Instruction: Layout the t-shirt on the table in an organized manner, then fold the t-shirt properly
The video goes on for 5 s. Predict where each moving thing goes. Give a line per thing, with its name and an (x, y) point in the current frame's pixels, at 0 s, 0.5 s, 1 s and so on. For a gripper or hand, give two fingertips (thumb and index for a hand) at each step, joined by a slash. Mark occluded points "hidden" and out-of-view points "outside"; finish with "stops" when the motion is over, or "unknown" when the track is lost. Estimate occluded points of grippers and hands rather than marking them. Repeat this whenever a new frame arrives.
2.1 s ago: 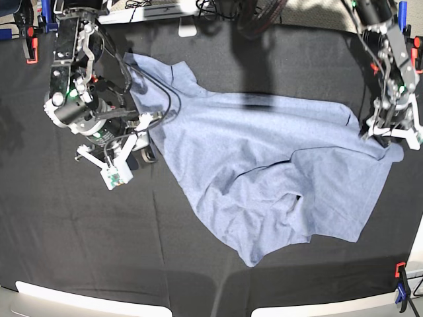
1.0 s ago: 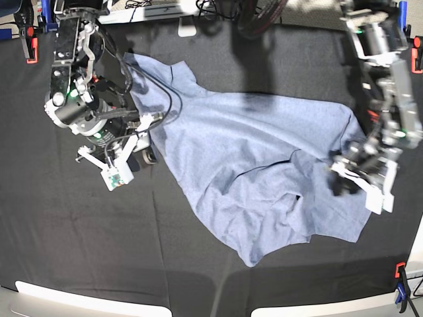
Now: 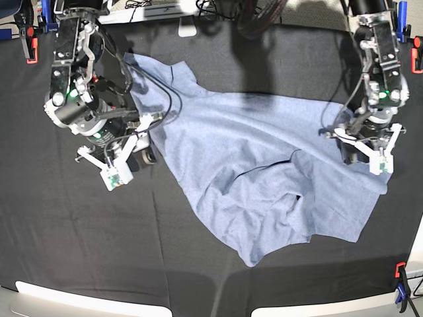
light blue t-shirt: (263, 161) (263, 161) (263, 161) (264, 160) (273, 154) (283, 147) (287, 145) stops
human hand: outside outside outside outside outside outside outside outside outside (9, 230)/(1, 225) (14, 211)/(2, 204)
robot's left gripper: (363, 160)/(349, 161) (356, 150)/(343, 152) (356, 161)/(343, 163) (348, 154)/(347, 154) (401, 105)/(400, 105) (420, 68)/(420, 68) outside/(412, 71) outside outside/(414, 156) (393, 229)/(379, 232) (391, 228)/(377, 231)
robot's right gripper: (152, 163)/(137, 169) (152, 163)/(137, 169) (152, 162)/(137, 168) (152, 162)/(137, 168) (152, 162)/(137, 168) (152, 162)/(137, 168) (166, 148)/(147, 157) (162, 154)/(142, 161) (175, 184)/(156, 189) (177, 170)/(158, 179) (180, 136)/(160, 148)

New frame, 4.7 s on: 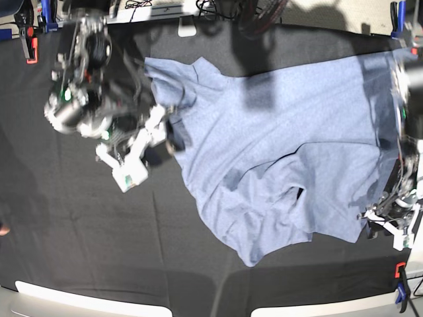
human hand: (9, 230)/(1, 225) (15, 204)/(2, 197) outside outside outside outside outside outside outside outside outside
robot's left gripper: (385, 232)/(370, 234) (381, 215)/(367, 218) (371, 204)/(362, 205) (377, 205)/(377, 205) (402, 228)/(402, 228) (367, 241)/(366, 241) (332, 245)/(326, 245) (325, 234)/(319, 233) (375, 198)/(368, 199) (395, 152)/(389, 154) (388, 154)/(382, 155)
robot's right gripper: (178, 155)/(159, 165) (186, 131)/(166, 144) (186, 129)/(166, 143) (186, 129)/(166, 143) (188, 130)/(167, 144) (178, 174)/(158, 180) (190, 211)/(170, 217) (188, 212)/(169, 218) (187, 198)/(168, 203) (197, 199)/(178, 203) (203, 210)/(185, 214)

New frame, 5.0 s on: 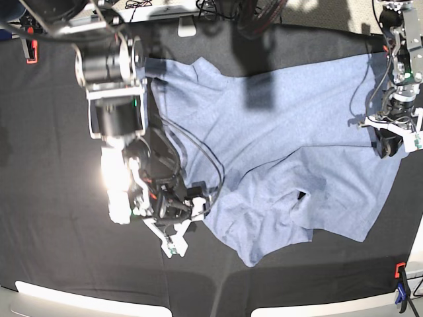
light blue t-shirt: (288, 145) (288, 145) (288, 145) (289, 144) (294, 143) (297, 140) (297, 140) (297, 140) (297, 140) (297, 140) (293, 144)
robot's right gripper: (203, 210)/(185, 214) (216, 203)/(198, 205) (220, 201)/(202, 204) (203, 208)/(202, 208) (266, 190)/(265, 191) (299, 173)/(299, 174) (291, 214)/(267, 226) (262, 236)/(241, 238) (279, 217)/(259, 222) (284, 185)/(271, 190) (249, 217)/(248, 217)

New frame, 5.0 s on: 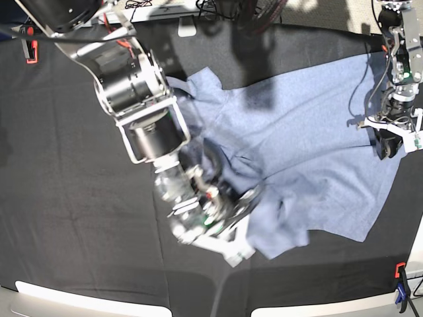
light blue t-shirt: (293, 144) (280, 158) (275, 162) (273, 164) (273, 164) (273, 164) (269, 159) (266, 154) stops
robot's left gripper: (388, 155)/(382, 157) (388, 155)/(382, 157) (386, 152)/(380, 153) (383, 143)/(376, 143) (389, 122)/(383, 122) (398, 118)/(392, 119) stops
robot's right gripper: (249, 217)/(248, 217) (166, 234)/(165, 235) (162, 234)/(146, 241) (174, 202)/(156, 209) (140, 137)/(123, 138) (172, 128)/(155, 128) (146, 117)/(146, 117) (134, 50)/(133, 50) (144, 98)/(118, 101) (157, 103)/(134, 104) (151, 107)/(146, 107)

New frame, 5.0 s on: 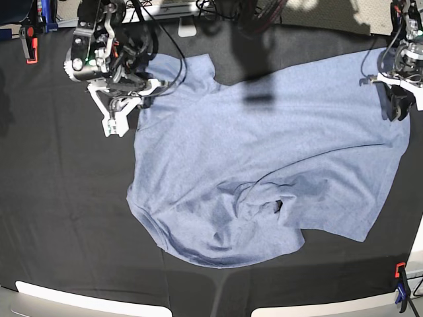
light blue t-shirt: (264, 153) (256, 143) (255, 138) (254, 137) (254, 137) (254, 137) (254, 137) (255, 137) (259, 139) (263, 140) (265, 141)
human hand: outside outside outside outside outside outside outside (17, 200)/(3, 193) (16, 200)/(5, 187) (19, 202)/(6, 185) (32, 207)/(5, 196)
robot's left gripper: (398, 118)/(392, 118) (398, 118)/(392, 118) (398, 118)/(392, 118) (398, 119)/(392, 119) (398, 119)/(392, 119) (397, 143)/(384, 141) (389, 190)/(377, 191) (383, 216)/(372, 219) (361, 198)/(361, 198) (407, 208)/(407, 208) (396, 220)/(384, 224)
robot's right gripper: (151, 107)/(146, 107) (135, 81)/(134, 81) (137, 64)/(126, 65) (135, 107)/(118, 108) (136, 136)/(118, 137) (139, 134)/(121, 135) (138, 134)/(121, 135) (138, 134)/(121, 135) (138, 134)/(120, 134) (139, 134)/(121, 135) (143, 162)/(118, 162)

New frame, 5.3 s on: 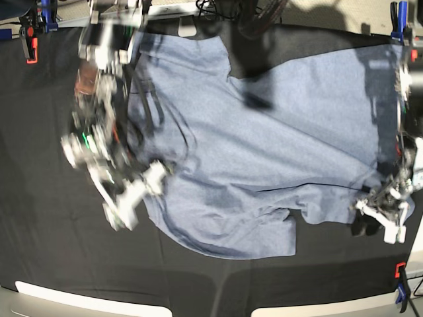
light blue t-shirt: (265, 141) (265, 141) (265, 141) (265, 141) (265, 141) (265, 141) (251, 154) (245, 160) stops
robot's left gripper: (368, 231)/(356, 231) (367, 215)/(354, 214) (368, 172)/(355, 171) (365, 152)/(353, 151) (367, 155)/(355, 154) (367, 154)/(355, 154) (367, 155)/(355, 154) (368, 155)/(356, 154) (371, 139)/(358, 138) (394, 100)/(381, 99) (392, 94)/(379, 93)
robot's right gripper: (161, 190)/(138, 190) (172, 237)/(149, 240) (155, 238)/(135, 238) (160, 233)/(140, 233) (162, 228)/(142, 229) (163, 214)/(161, 214) (109, 227)/(108, 228) (113, 235)/(97, 235) (124, 207)/(106, 208) (111, 153)/(96, 150) (140, 143)/(126, 140)

